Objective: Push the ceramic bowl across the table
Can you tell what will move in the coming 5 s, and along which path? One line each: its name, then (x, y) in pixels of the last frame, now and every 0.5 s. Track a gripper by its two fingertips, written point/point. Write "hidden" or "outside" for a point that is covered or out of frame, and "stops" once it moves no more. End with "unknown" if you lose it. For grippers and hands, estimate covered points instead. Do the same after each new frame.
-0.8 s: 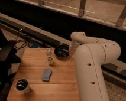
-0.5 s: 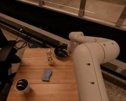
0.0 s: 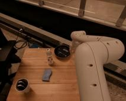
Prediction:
black ceramic bowl: (62, 52) (62, 52) (61, 52) (61, 52) (60, 51) (60, 51) (60, 51) (60, 51) (60, 51) (58, 50) (56, 48)
robot's right gripper: (72, 54)/(74, 55) (75, 54)/(76, 55) (71, 55)/(73, 56) (67, 56)/(71, 58) (68, 56)/(69, 57) (67, 56)/(69, 57) (66, 56)/(68, 57) (66, 55)/(68, 56) (72, 53)/(74, 54) (71, 52)/(73, 53) (64, 54)/(66, 55)

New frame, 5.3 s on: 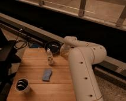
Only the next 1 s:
robot's right gripper: (61, 55)/(63, 56) (58, 52)/(59, 53) (58, 49)/(62, 50)

